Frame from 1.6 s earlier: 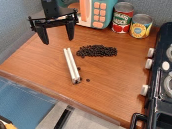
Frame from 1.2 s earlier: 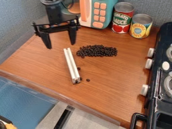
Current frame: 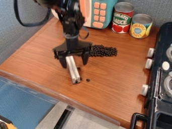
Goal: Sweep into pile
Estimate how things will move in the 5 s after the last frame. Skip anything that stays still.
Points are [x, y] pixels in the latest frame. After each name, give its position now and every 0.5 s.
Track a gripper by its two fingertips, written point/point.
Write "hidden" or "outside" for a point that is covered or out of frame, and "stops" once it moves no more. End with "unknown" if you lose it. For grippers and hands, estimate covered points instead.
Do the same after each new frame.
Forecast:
silver aluminum bar: [72, 65] [68, 64] [64, 62] [60, 60] [58, 69] [58, 74] [71, 71] [81, 65] [85, 58] [83, 57] [80, 59]
black robot gripper: [65, 68]/[85, 64] [62, 68]/[79, 64] [59, 68]/[73, 64] [56, 67]/[68, 63] [56, 76]/[65, 70] [58, 81]/[66, 74] [71, 78]/[77, 70] [81, 72]/[86, 64] [85, 65]/[88, 57] [83, 64]/[86, 56] [80, 65]/[82, 57]

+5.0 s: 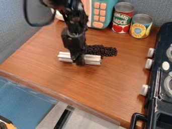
silver aluminum bar: [80, 59] [94, 52] [109, 44] [124, 37] [125, 38] [123, 40] [122, 43] [122, 48] [124, 50] [123, 51] [117, 51]
black robot gripper: [80, 65]/[82, 57] [94, 58]/[98, 51] [107, 51]/[114, 45] [121, 44]/[130, 39] [121, 44]/[131, 40] [118, 46]/[129, 44] [116, 50]/[127, 48] [116, 55]/[127, 53] [120, 57]/[130, 54] [118, 58]/[129, 55] [113, 57]/[123, 55]

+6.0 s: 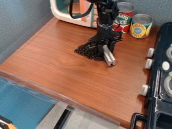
silver aluminum bar: [106, 50] [103, 48] [97, 48] [89, 49] [80, 49] [71, 50] [62, 52] [60, 54] [62, 55] [79, 44] [94, 40]
black beans: [92, 51] [90, 51] [87, 52] [80, 53] [73, 55] [65, 56] [58, 58] [54, 59] stops
black robot gripper: [102, 56]/[112, 53] [99, 54]/[109, 51] [94, 54]/[104, 50] [86, 55]/[96, 51] [77, 56]/[87, 52] [68, 57]/[78, 52] [59, 59]/[69, 55] [57, 61]/[67, 56] [59, 62]/[69, 57] [76, 52]/[86, 47] [91, 47]/[101, 43]

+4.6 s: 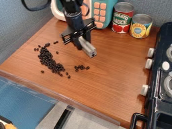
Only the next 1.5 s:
silver aluminum bar: [82, 42] [94, 39] [96, 35] [98, 31]
black robot gripper: [80, 50]/[89, 44] [92, 47]/[101, 42] [94, 42]/[103, 38] [96, 38]/[105, 33]

